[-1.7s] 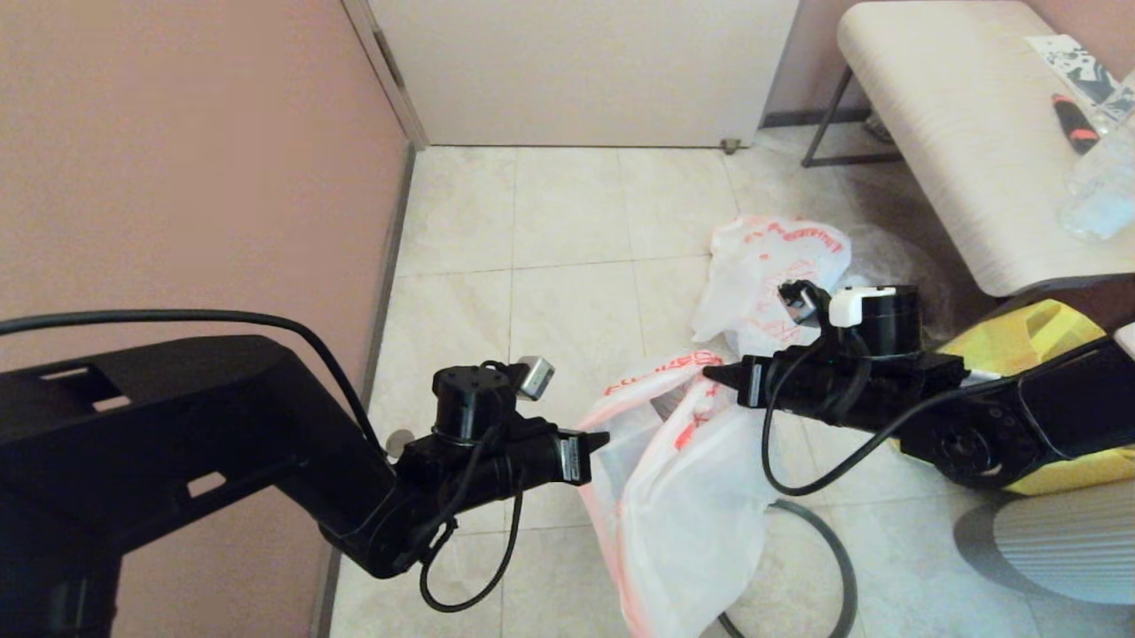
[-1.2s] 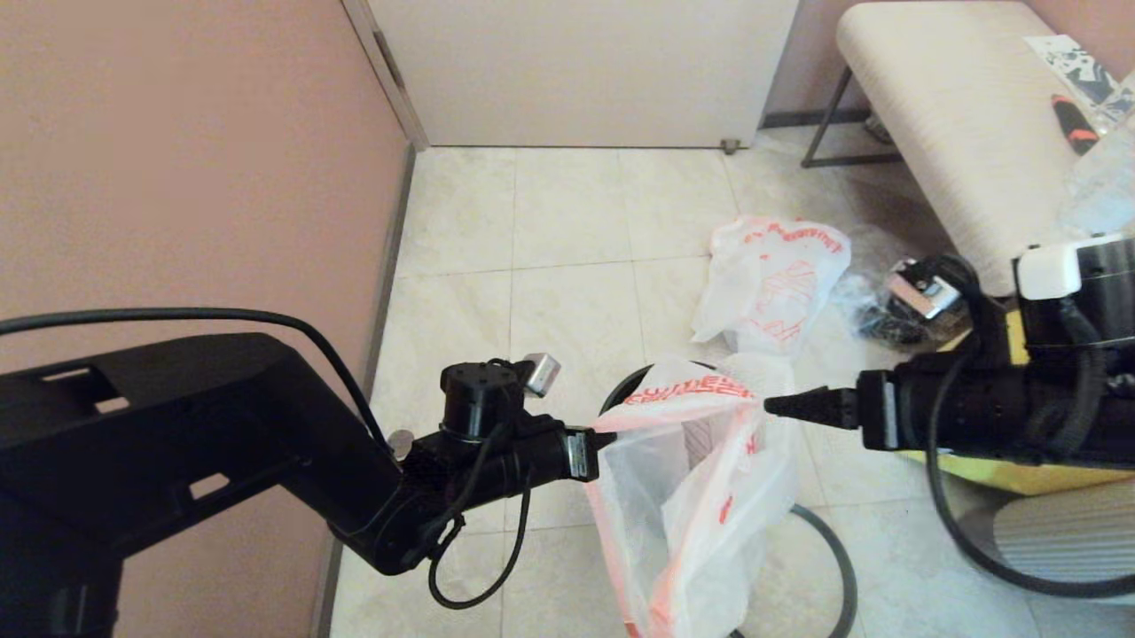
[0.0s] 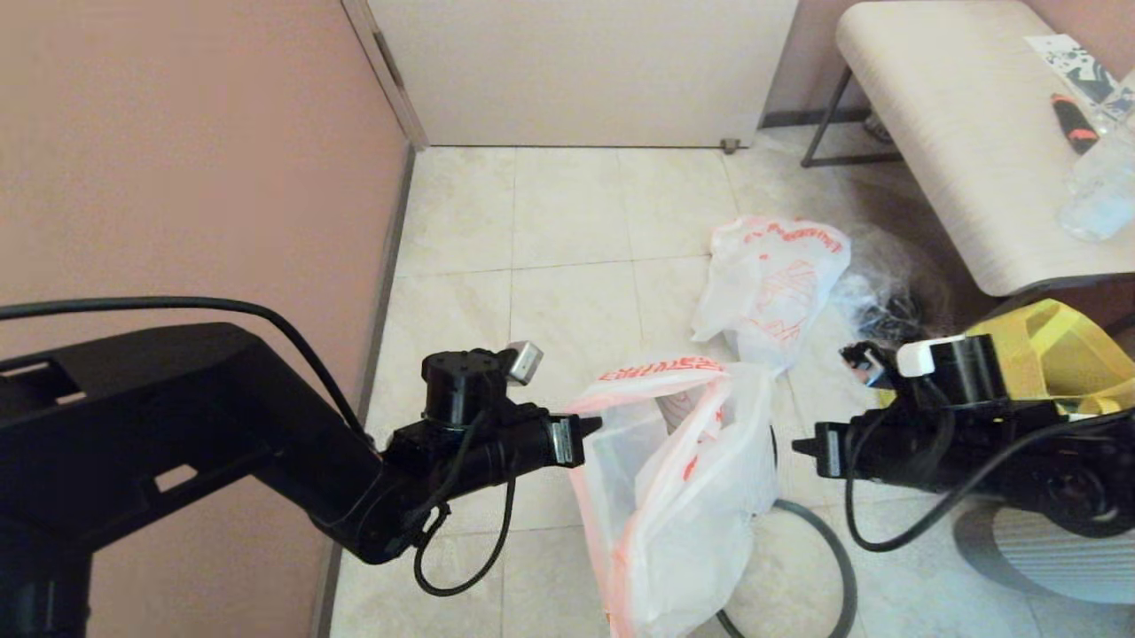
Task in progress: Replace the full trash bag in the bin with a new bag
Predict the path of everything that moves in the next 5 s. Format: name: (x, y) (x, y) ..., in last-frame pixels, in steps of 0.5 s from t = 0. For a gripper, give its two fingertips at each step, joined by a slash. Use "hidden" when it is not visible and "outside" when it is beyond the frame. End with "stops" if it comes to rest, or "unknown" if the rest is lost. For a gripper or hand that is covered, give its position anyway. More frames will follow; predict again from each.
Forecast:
white plastic bag with red print: (674, 491) (644, 495) (642, 492) (651, 491) (652, 493) (651, 493) (651, 493) (652, 493) (669, 475) (691, 444) (687, 457)
robot's left gripper: (598, 422)/(599, 422) (595, 420)/(596, 420) (602, 411)/(603, 411) (615, 411)/(616, 411) (616, 414)/(617, 414) (613, 414)/(614, 414) (606, 410)/(607, 410) (598, 403)/(599, 403) (592, 398)/(593, 397) (590, 433)/(591, 433) (571, 493)/(573, 494)
robot's right gripper: (796, 442)/(797, 442) (705, 438)/(706, 438) (691, 445)/(692, 445) (743, 434)/(744, 434) (739, 462)/(741, 462) (648, 427)/(681, 428) (626, 440)/(683, 441) (667, 457)/(702, 458) (747, 442)/(748, 442) (768, 373)/(769, 373) (746, 357)/(760, 357)

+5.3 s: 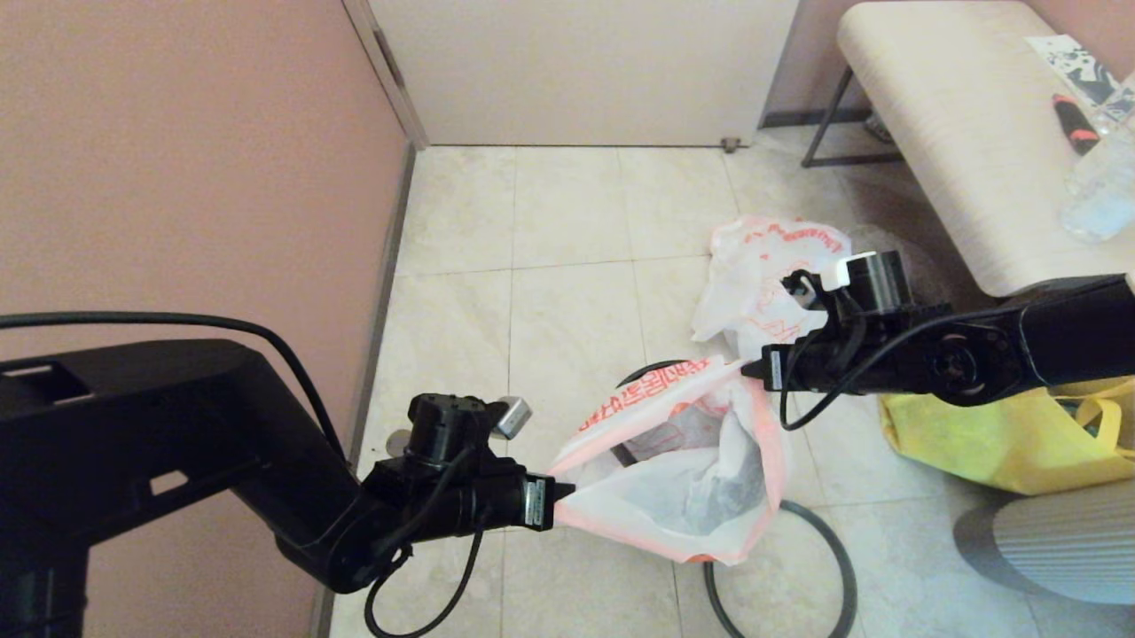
white plastic bag with red print: (685, 464) (690, 469) (690, 470) (689, 470) (689, 475) (694, 481) (695, 491) (670, 473) (631, 428) (591, 412) (604, 418)
black round trash bin: (685, 450) (685, 450) (685, 450) (684, 450) (682, 450) (681, 450) (679, 450) (673, 448) (634, 420) (591, 405) (601, 412)
robot's left gripper: (571, 489)/(572, 489) (572, 485)/(573, 485) (570, 481)/(571, 481) (571, 477)/(572, 477) (566, 482)/(567, 483) (551, 500)/(552, 501) (564, 494)/(565, 494) (569, 498)/(570, 499) (533, 450)/(534, 450) (503, 434)/(504, 434) (510, 435)/(511, 435)
robot's right gripper: (747, 367)/(783, 366) (750, 402)/(798, 402) (778, 481)/(845, 480) (753, 496)/(799, 495) (775, 519)/(776, 519) (811, 542)/(812, 542) (801, 549)/(802, 548) (765, 478)/(767, 478) (718, 429)/(719, 429) (668, 410)/(669, 410) (690, 418)/(691, 418)

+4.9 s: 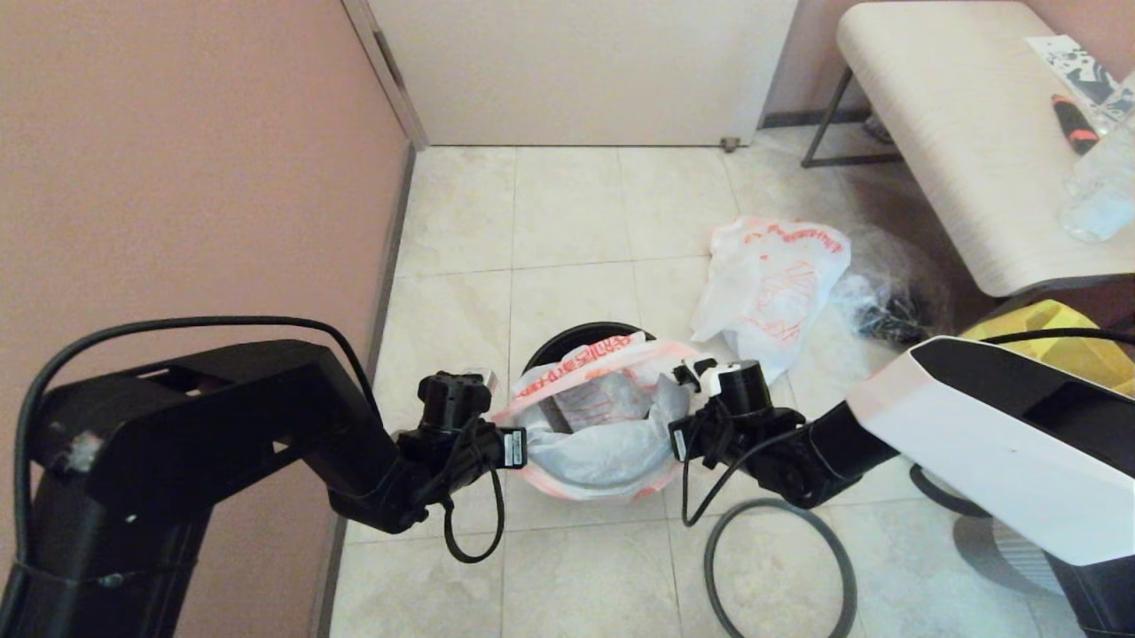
white plastic bag with red print: (603, 416) (608, 429) (612, 432) (614, 440) (617, 449) (619, 453) (619, 452) (621, 455) (615, 449) (592, 418) (590, 419)
black round trash bin: (599, 411) (610, 416) (614, 411) (615, 412) (614, 414) (614, 415) (615, 415) (620, 426) (618, 435) (592, 411) (591, 411)
robot's left gripper: (511, 435)/(512, 435) (502, 443)/(522, 444) (492, 438)/(539, 442) (480, 440)/(537, 445) (489, 453)/(550, 460) (512, 453)/(575, 450) (527, 446)/(568, 442) (548, 442)/(556, 440) (534, 425)/(541, 424) (511, 407)/(518, 405) (514, 412)/(521, 410)
robot's right gripper: (686, 417)/(687, 417) (700, 426)/(705, 424) (687, 453)/(727, 439) (685, 467)/(742, 446) (674, 484)/(730, 457) (675, 479)/(733, 453) (672, 479)/(730, 452) (670, 477)/(728, 451) (664, 480)/(722, 452) (655, 482)/(711, 453) (635, 438)/(664, 426)

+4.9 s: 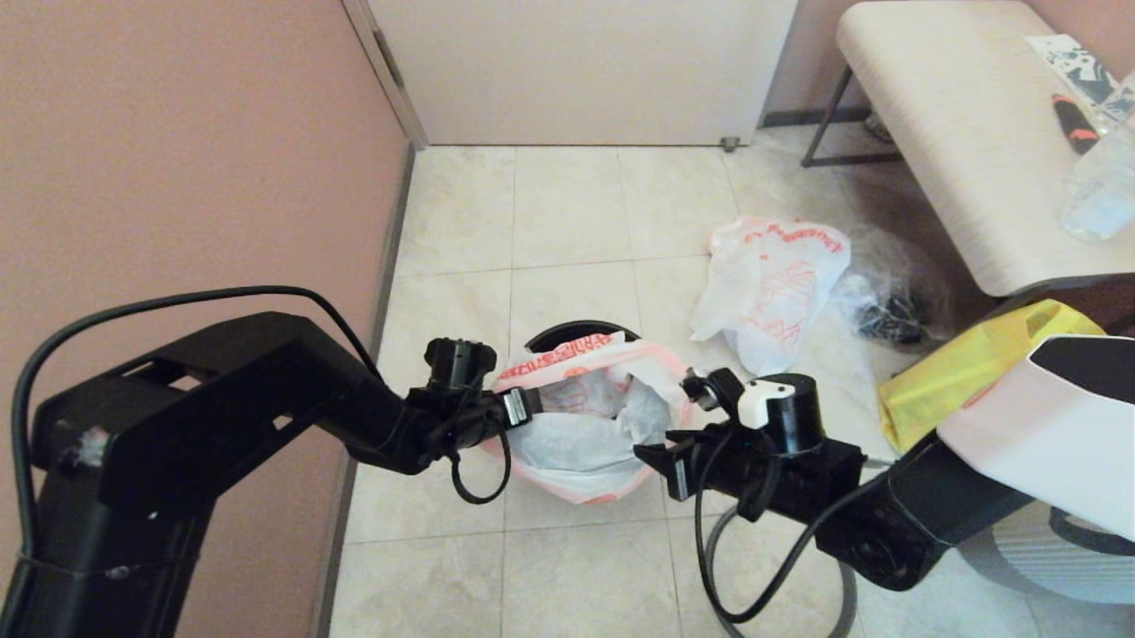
white plastic bag with red print: (591, 418) (587, 421) (587, 424) (589, 427) (599, 434) (611, 450) (616, 460) (624, 469) (633, 482) (638, 493) (640, 496)
black round trash bin: (591, 411) (591, 411) (592, 412) (593, 414) (599, 423) (609, 439) (616, 451) (627, 468) (636, 486) (641, 498) (643, 500)
robot's left gripper: (513, 411)/(520, 409) (513, 416)/(520, 413) (513, 416)/(520, 414) (522, 425)/(529, 423) (539, 447)/(546, 447) (542, 459)/(549, 458) (546, 460)/(553, 460) (553, 466)/(560, 466) (558, 474)/(565, 475) (563, 485)/(570, 486) (564, 486)/(571, 487)
robot's right gripper: (638, 446)/(670, 432) (662, 429)/(663, 429) (680, 433)/(681, 433) (667, 435)/(668, 435) (700, 401)/(701, 401) (721, 380)/(722, 380) (714, 373)/(715, 373) (695, 361)/(696, 360) (676, 358)/(677, 358) (646, 364)/(647, 364) (626, 370)/(627, 370)

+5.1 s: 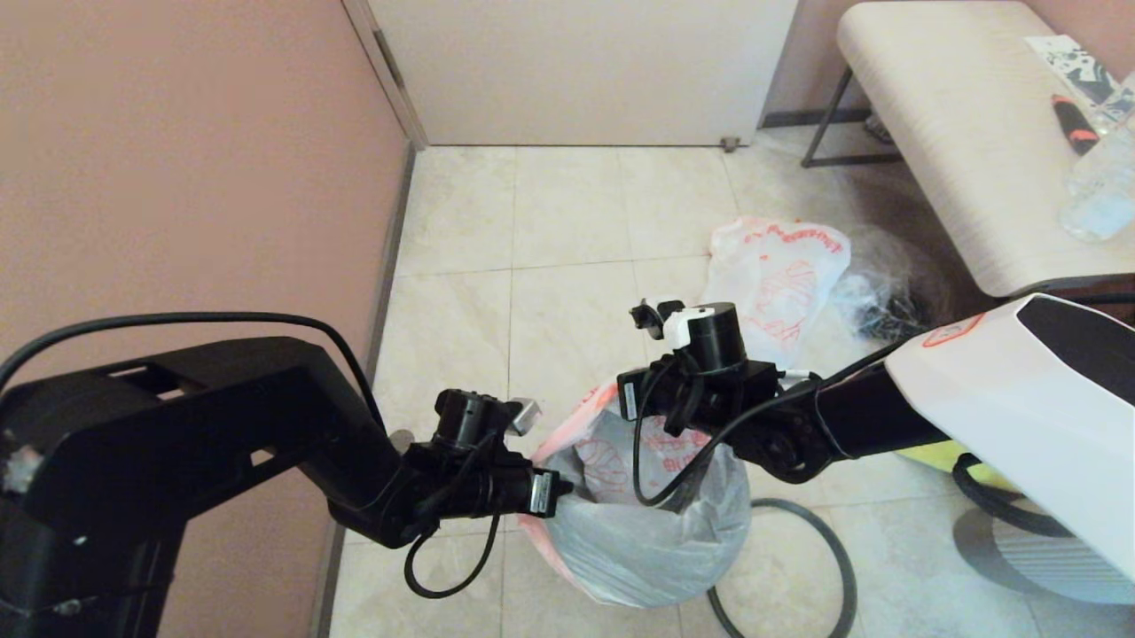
white plastic bag with red print: (640, 496) (636, 491) (631, 484) (630, 484) (630, 484) (630, 481) (633, 479) (635, 480) (633, 478) (626, 468) (624, 479)
black round trash bin: (644, 500) (640, 497) (637, 491) (637, 491) (637, 491) (637, 491) (637, 491) (636, 490) (633, 485) (626, 475) (624, 486)
robot's left gripper: (564, 486)/(571, 488) (560, 462)/(567, 464) (558, 461)/(565, 463) (557, 462)/(564, 464) (559, 458)/(565, 459) (558, 457)/(565, 458) (559, 456)/(566, 457) (558, 450)/(565, 452) (557, 444)/(563, 446) (551, 438)/(558, 439) (546, 454)/(560, 456)
robot's right gripper: (630, 371)/(632, 370) (683, 381)/(685, 381) (691, 391)/(692, 391) (641, 402)/(643, 402) (605, 421)/(606, 420) (604, 378)/(605, 378) (611, 359)/(612, 359) (637, 348)/(638, 348) (672, 369)/(673, 369) (674, 371)/(675, 371) (703, 374)/(704, 373)

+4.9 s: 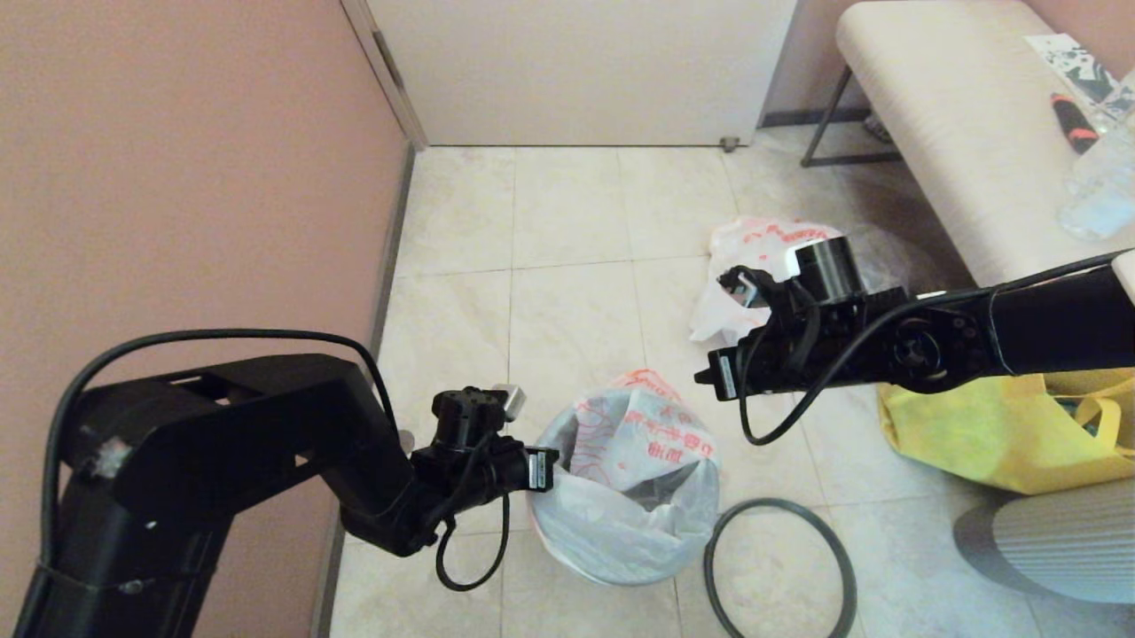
robot's left gripper: (549, 455)/(556, 456) (535, 441)/(572, 445) (484, 413)/(513, 413) (462, 450)/(463, 450) (460, 443)/(461, 443) (463, 447)/(464, 447) (465, 452)/(466, 452) stops
robot's right gripper: (698, 375)/(699, 374) (704, 381)/(705, 380) (673, 408)/(674, 408) (618, 444)/(619, 444) (640, 513)/(641, 512) (646, 499)/(647, 498) (631, 506)/(632, 506) (810, 469)/(811, 469) (850, 504)/(851, 504) (829, 541)/(837, 538) (807, 533)/(839, 515)

